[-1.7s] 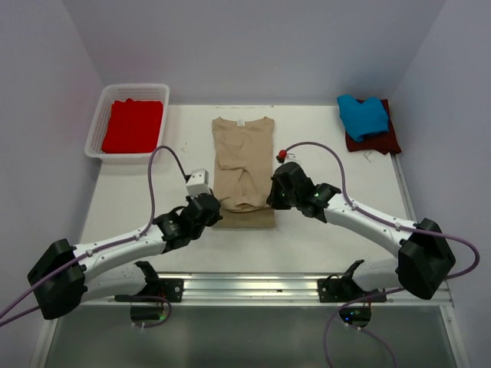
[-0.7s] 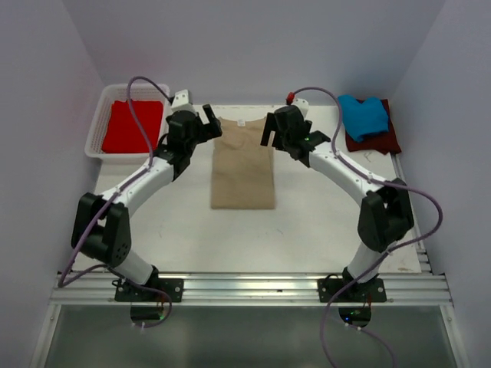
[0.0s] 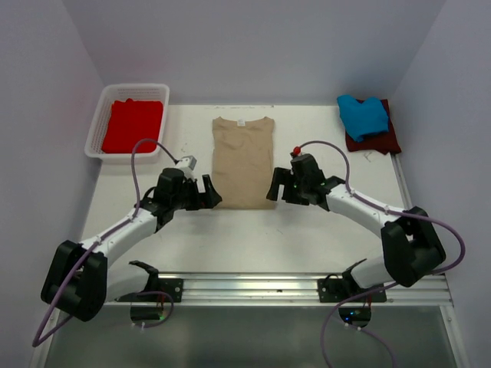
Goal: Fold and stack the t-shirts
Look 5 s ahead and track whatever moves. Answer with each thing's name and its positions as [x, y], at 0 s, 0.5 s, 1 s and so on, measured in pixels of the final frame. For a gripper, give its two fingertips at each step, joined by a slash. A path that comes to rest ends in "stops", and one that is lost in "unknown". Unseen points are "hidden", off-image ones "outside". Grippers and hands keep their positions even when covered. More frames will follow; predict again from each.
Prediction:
tan t-shirt: [243, 164] [244, 165] [244, 166] [244, 183] [243, 202] [240, 199] [241, 180] [245, 158] [247, 164] [249, 192] [252, 234]
robot's left gripper: [199, 200]/[220, 199] [208, 208]/[227, 205] [220, 204]/[225, 203] [217, 222]/[217, 222] [207, 229]/[208, 229] [205, 198]/[205, 198] [214, 158]/[214, 158] [226, 131]/[226, 131] [226, 156]/[227, 156] [234, 195]/[234, 195] [227, 239]/[227, 239]
robot's right gripper: [268, 197]/[288, 200] [268, 203]/[280, 208] [271, 206]/[271, 206] [279, 212]/[279, 212] [286, 226]/[286, 226] [275, 195]/[275, 195] [274, 157]/[274, 157] [275, 150]/[275, 150] [275, 159]/[275, 159] [278, 189]/[278, 189] [283, 219]/[283, 219]

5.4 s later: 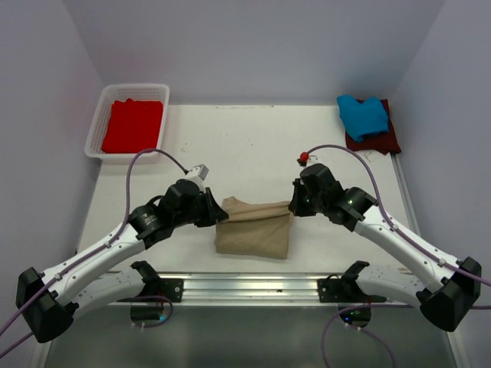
tan t-shirt: [254, 228] [257, 222] [263, 198] [265, 193] [265, 193] [264, 193] [261, 191] [270, 180] [296, 157] [323, 134] [356, 105]
robot's left gripper: [226, 215]/[226, 215] [227, 199]/[228, 199] [243, 161]/[253, 161] [231, 141]/[251, 141] [223, 180]/[244, 180] [234, 191]/[254, 193] [234, 202]/[254, 204] [239, 200]/[258, 201] [226, 197]/[247, 197] [213, 186]/[235, 186] [209, 194]/[232, 194]
robot's right gripper: [291, 206]/[291, 206] [297, 202]/[297, 202] [297, 185]/[312, 188] [296, 178]/[321, 184] [282, 212]/[303, 222] [277, 203]/[294, 215] [269, 188]/[283, 198] [268, 195]/[268, 195] [280, 172]/[281, 173] [322, 133]/[323, 134] [362, 85]/[362, 86]

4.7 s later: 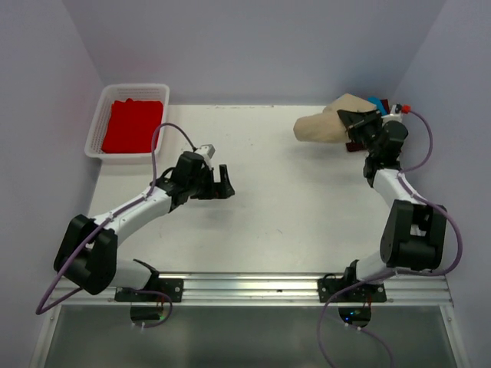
tan t-shirt: [335, 121] [371, 94] [380, 86] [390, 83] [378, 107] [370, 124] [370, 124] [370, 124] [370, 124] [371, 125] [379, 127]
robot's left gripper: [211, 193]/[233, 192] [208, 198]/[230, 198] [209, 203]/[231, 203] [210, 204]/[232, 205] [211, 205]/[233, 205] [213, 205]/[234, 205] [214, 199]/[235, 200] [211, 187]/[232, 189] [209, 185]/[231, 187] [206, 187]/[228, 188] [206, 194]/[228, 195]
robot's right gripper: [339, 112]/[340, 113] [371, 89]/[372, 89] [367, 105]/[368, 106] [403, 66]/[403, 67] [370, 111]/[371, 112] [372, 123]/[373, 144] [364, 121]/[367, 140] [297, 144]/[318, 149] [335, 141]/[335, 141] [359, 115]/[359, 115] [373, 128]/[373, 128]

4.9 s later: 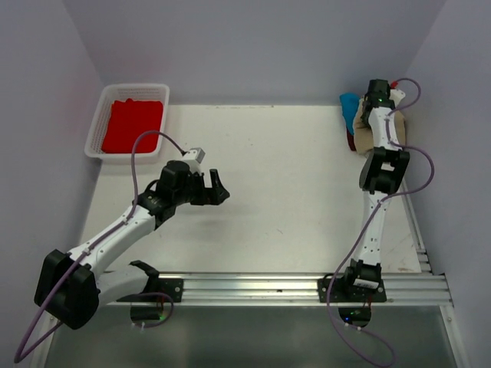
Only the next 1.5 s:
robot's left gripper: [206, 193]/[228, 194] [208, 194]/[230, 195] [201, 183]/[224, 184] [173, 152]/[196, 142]
robot's right gripper: [372, 128]/[372, 128] [370, 132]/[370, 132] [314, 122]/[329, 126] [255, 183]/[278, 177]

